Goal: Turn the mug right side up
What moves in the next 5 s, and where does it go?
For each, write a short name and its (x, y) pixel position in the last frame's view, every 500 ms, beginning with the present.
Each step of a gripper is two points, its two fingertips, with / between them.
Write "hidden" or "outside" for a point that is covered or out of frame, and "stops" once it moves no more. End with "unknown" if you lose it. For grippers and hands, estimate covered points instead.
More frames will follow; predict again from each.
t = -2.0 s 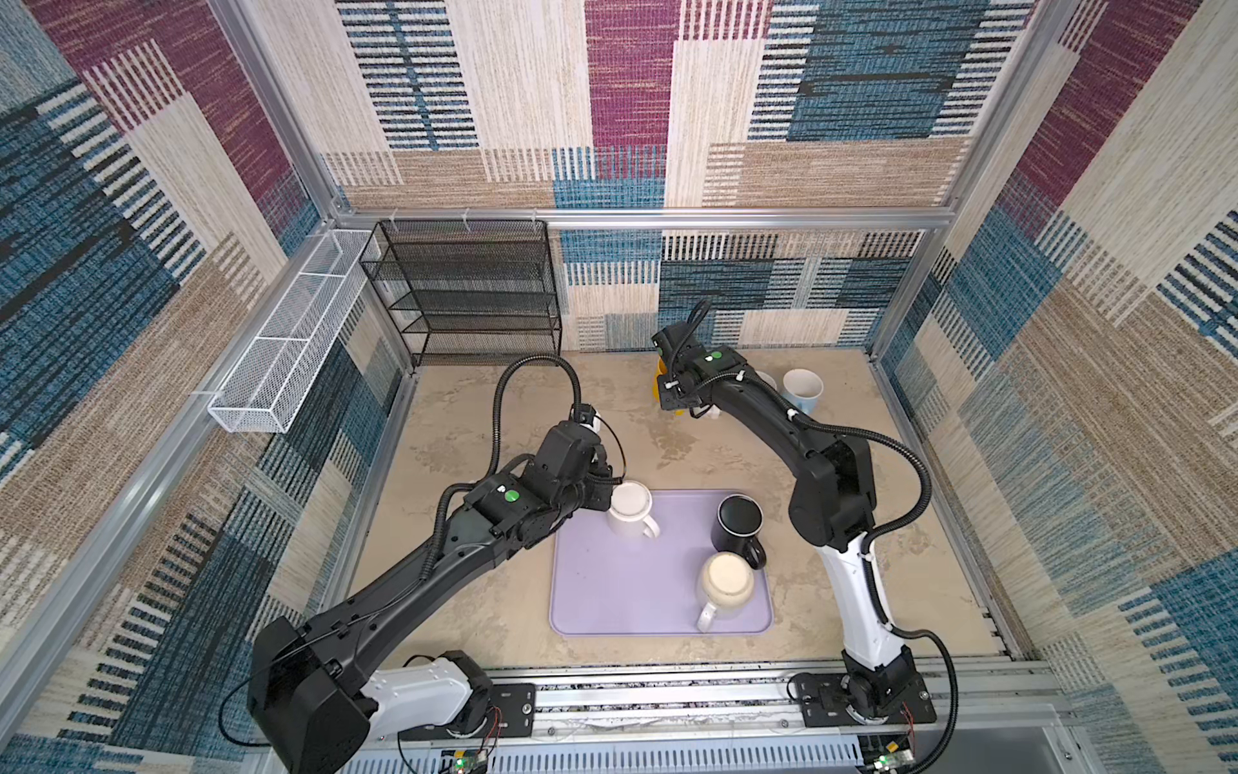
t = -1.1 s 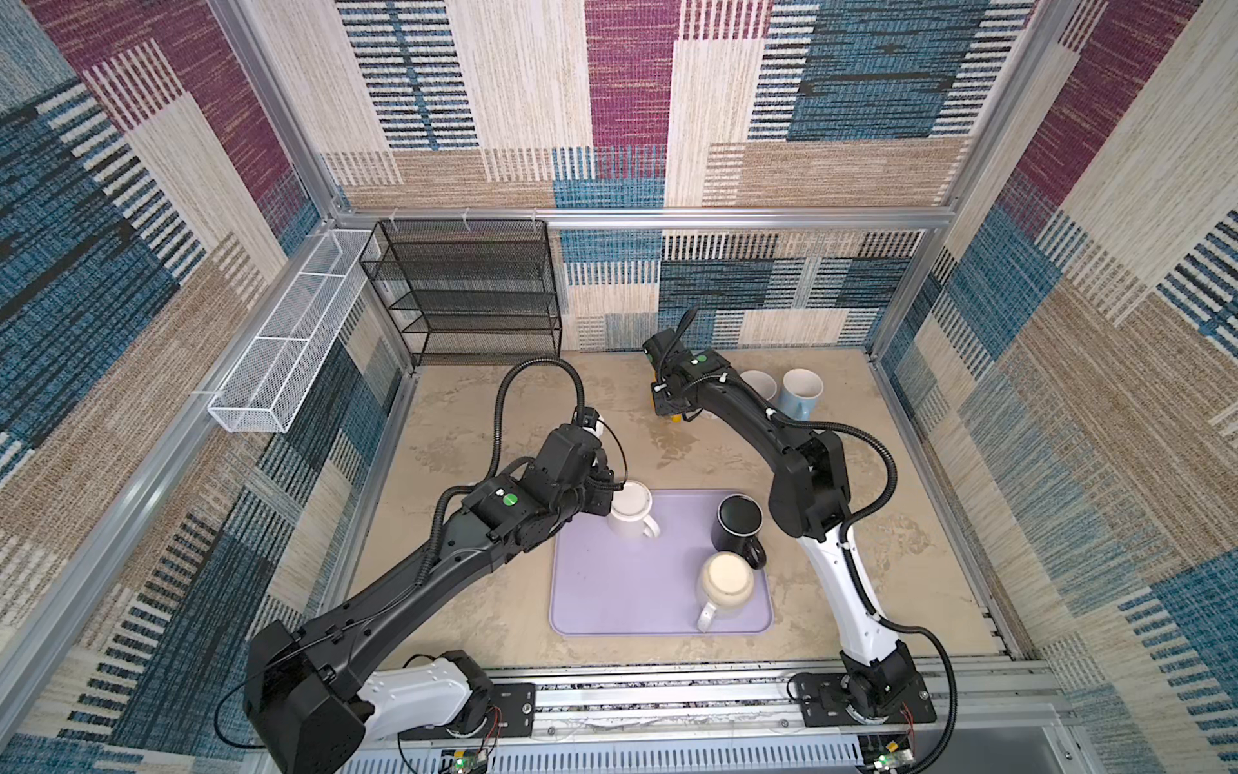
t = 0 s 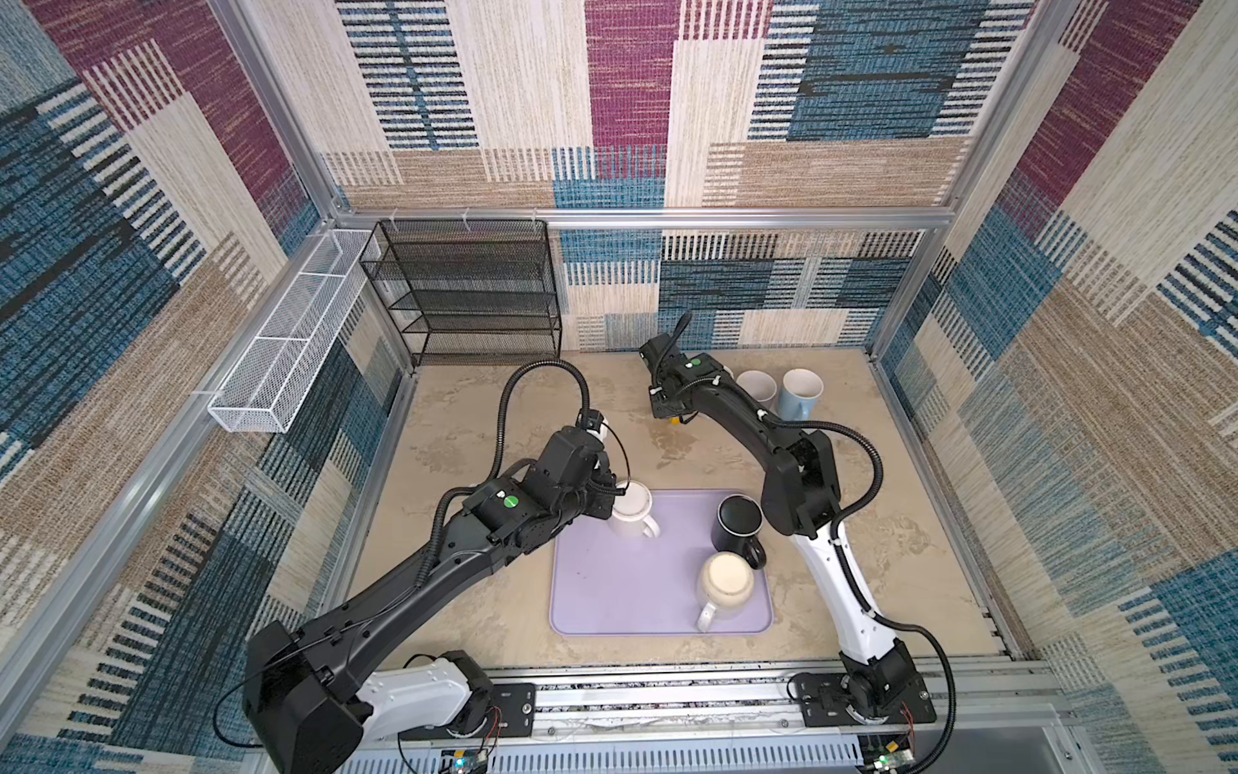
robot's left gripper: (599, 476)/(611, 479) (600, 475)/(614, 478) (599, 474)/(613, 478) (595, 475)/(615, 480) (593, 475)/(616, 481) (607, 469)/(629, 475) stops
robot's right gripper: (672, 404)/(679, 403) (670, 405)/(677, 404) (663, 406)/(676, 404) (661, 402)/(684, 399) (660, 395)/(686, 392) (703, 429)/(729, 423) (726, 489)/(752, 484) (736, 530)/(762, 527) (745, 548)/(767, 547) (745, 545)/(762, 545) (739, 540)/(752, 539)

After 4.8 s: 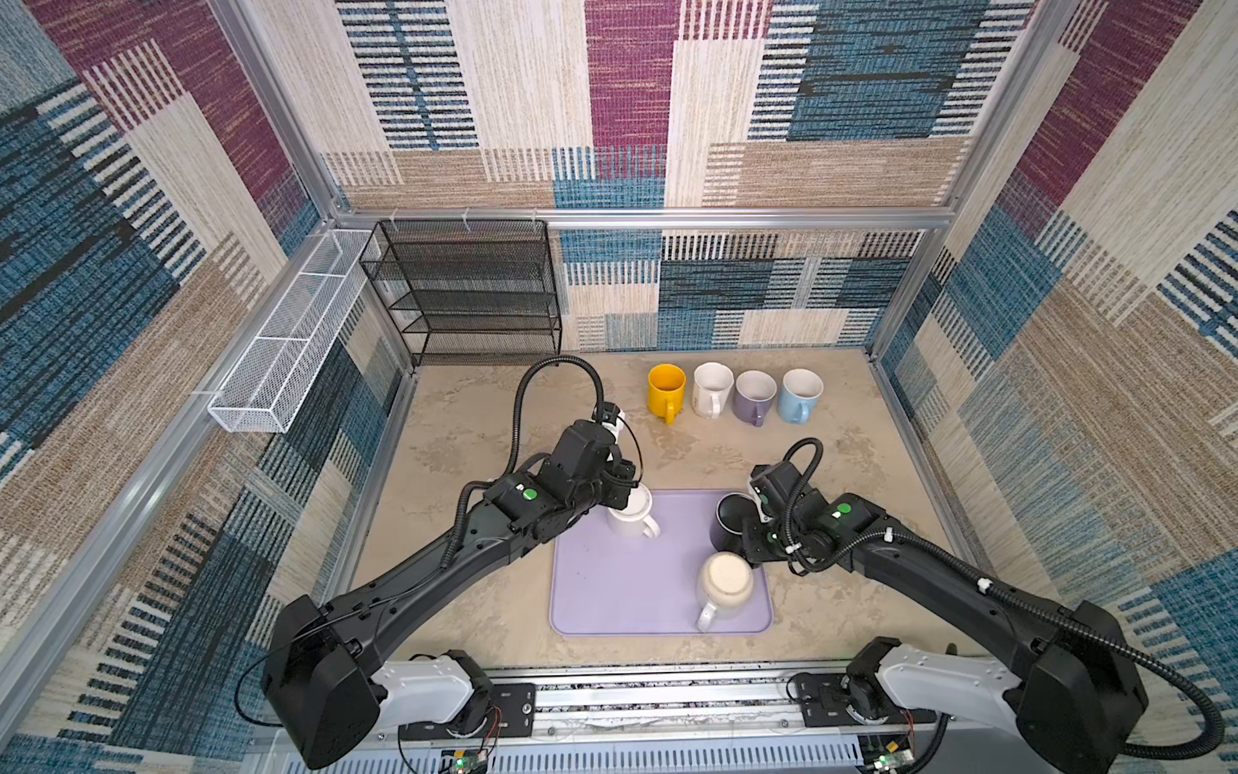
black mug: (737, 524) (733, 519) (731, 514) (733, 513) (733, 510) (730, 497) (713, 473) (691, 452) (669, 433) (647, 413) (633, 401)
robot's right gripper: (742, 544)/(757, 543) (736, 538)/(749, 537) (736, 534)/(749, 533) (741, 531)/(748, 530) (740, 528)/(748, 527) (736, 516)/(744, 516) (722, 495)/(730, 494) (696, 472)/(702, 471) (672, 455)/(678, 453) (659, 437)/(663, 436) (651, 427)/(654, 425)

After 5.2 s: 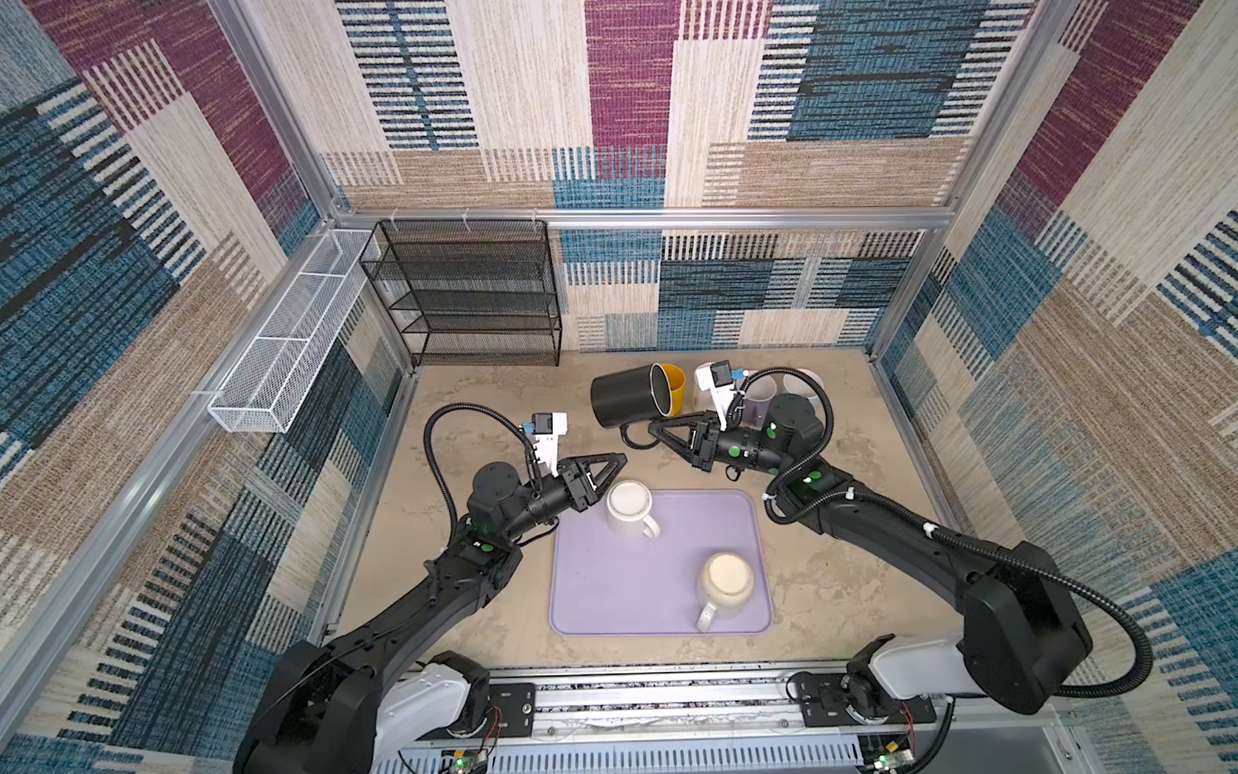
robot's left gripper: (616, 456)/(624, 457) (624, 441)/(628, 445) (625, 436)/(629, 440) (627, 431)/(628, 434) (628, 432)/(628, 432) (628, 431)/(628, 433) (631, 431)/(631, 433) (629, 432)/(630, 433) (623, 435)/(625, 435) (629, 449)/(634, 450) (606, 452)/(611, 453)
robot's right gripper: (650, 427)/(652, 425) (648, 427)/(649, 425) (646, 430)/(647, 427) (646, 432)/(645, 429) (646, 431)/(646, 428) (644, 430)/(644, 427) (645, 433)/(645, 425) (650, 442)/(652, 429) (655, 453)/(660, 441) stops

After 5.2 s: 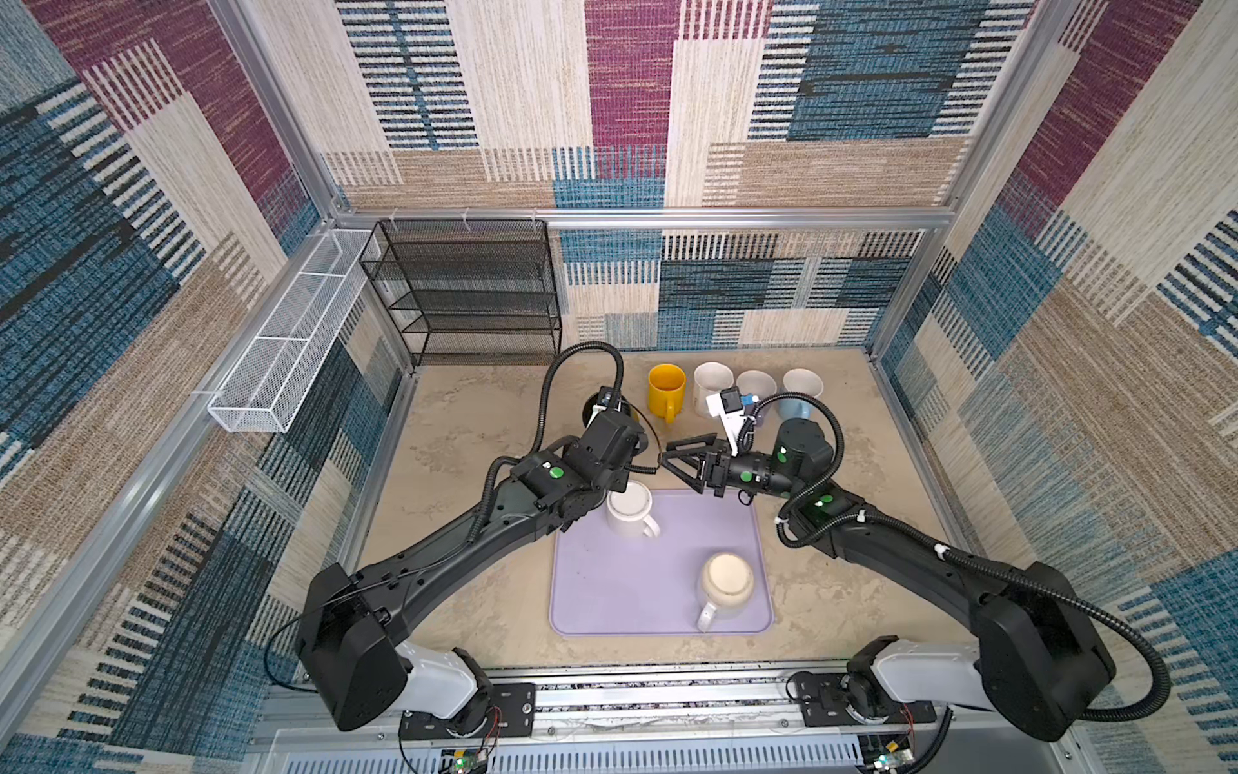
black mug: (607, 416) (613, 402) (617, 391) stops
robot's left gripper: (602, 448)/(608, 450) (605, 432)/(611, 434) (604, 415)/(609, 417) (607, 410)/(612, 412) (608, 406)/(612, 407) (608, 412)/(613, 413) (609, 408)/(613, 410) (612, 408)/(616, 409) (612, 408)/(620, 410) (606, 403)/(626, 408) (601, 398)/(628, 406)
robot's right gripper: (660, 458)/(667, 447) (671, 454)/(683, 447) (680, 459)/(694, 454) (687, 463)/(701, 456) stops

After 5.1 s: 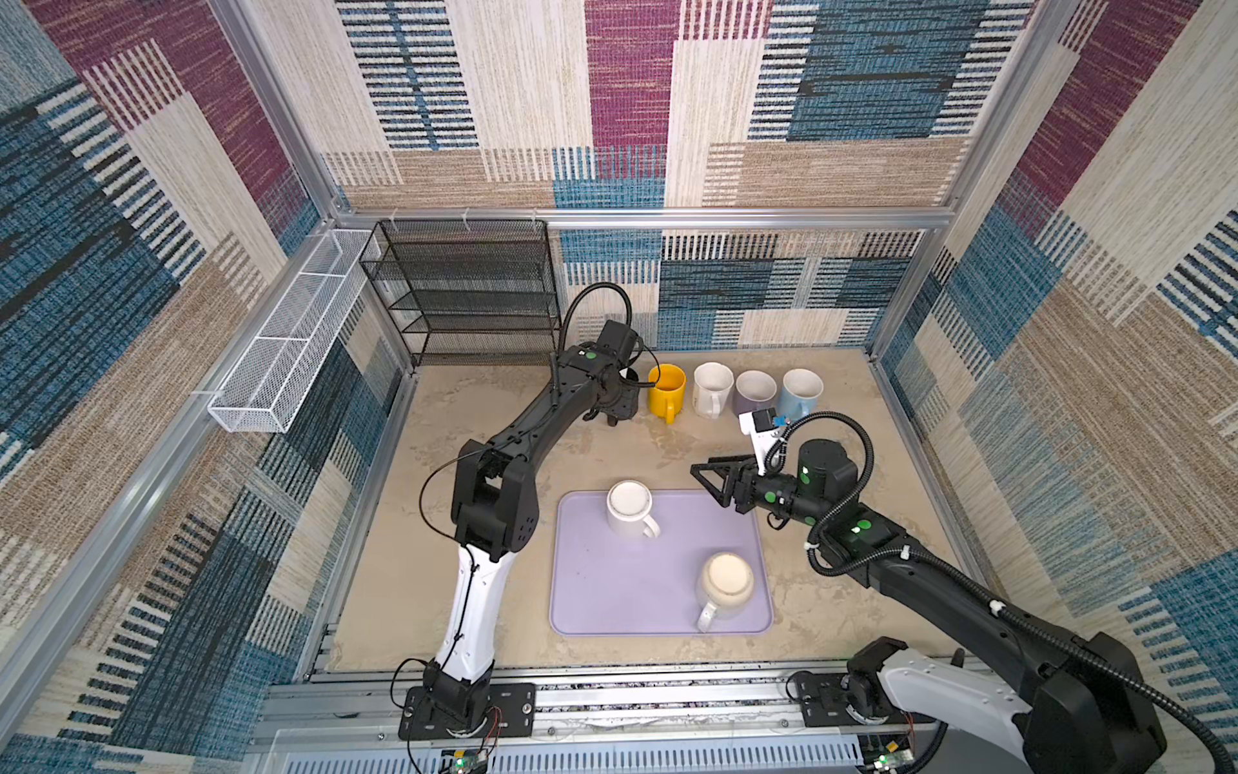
robot's left gripper: (601, 399)/(629, 407) (592, 402)/(623, 410) (586, 428)/(619, 434) (565, 465)/(599, 467) (562, 468)/(597, 470) (559, 470)/(593, 472) stops
robot's right gripper: (692, 468)/(708, 462) (689, 476)/(708, 470) (675, 494)/(696, 485) (658, 512)/(680, 500) (644, 521)/(667, 507) (640, 527)/(664, 512) (640, 529)/(658, 517) stops

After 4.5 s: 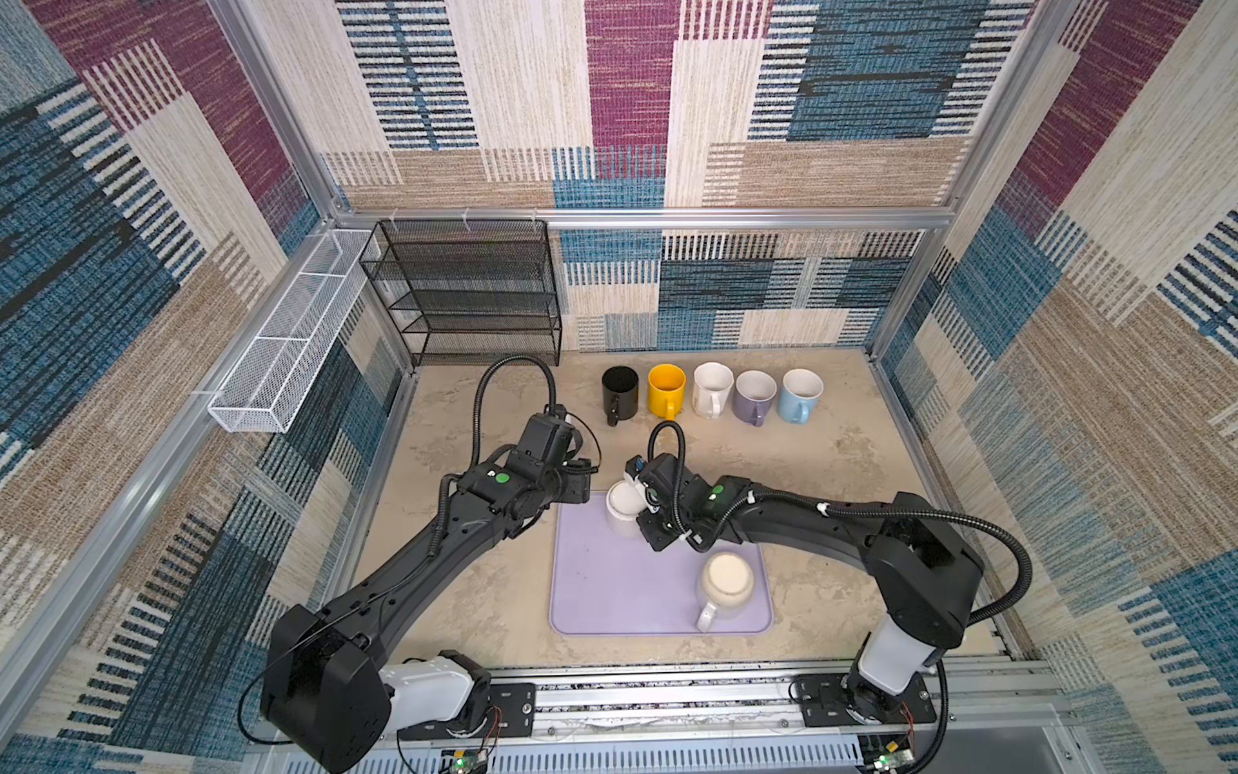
white mug: (629, 507) (629, 505) (629, 505) (632, 503) (639, 487) (646, 456) (646, 442) (642, 428) (634, 414) (631, 404) (631, 401)
robot's left gripper: (552, 473)/(587, 475) (552, 472)/(587, 474) (551, 472)/(587, 474) (550, 473)/(586, 475) (552, 474)/(587, 477) (556, 476)/(590, 479) (567, 473)/(599, 476) (585, 465)/(614, 468) (607, 459)/(632, 463) (613, 451)/(634, 456) (617, 446)/(634, 452)
robot's right gripper: (642, 526)/(651, 520) (643, 525)/(649, 520) (643, 525)/(649, 520) (646, 522)/(653, 517) (651, 507)/(659, 503) (660, 475)/(667, 472) (665, 464)/(670, 462) (663, 449)/(666, 448) (656, 436)/(657, 434) (655, 429)/(655, 427) (650, 430)/(649, 427)

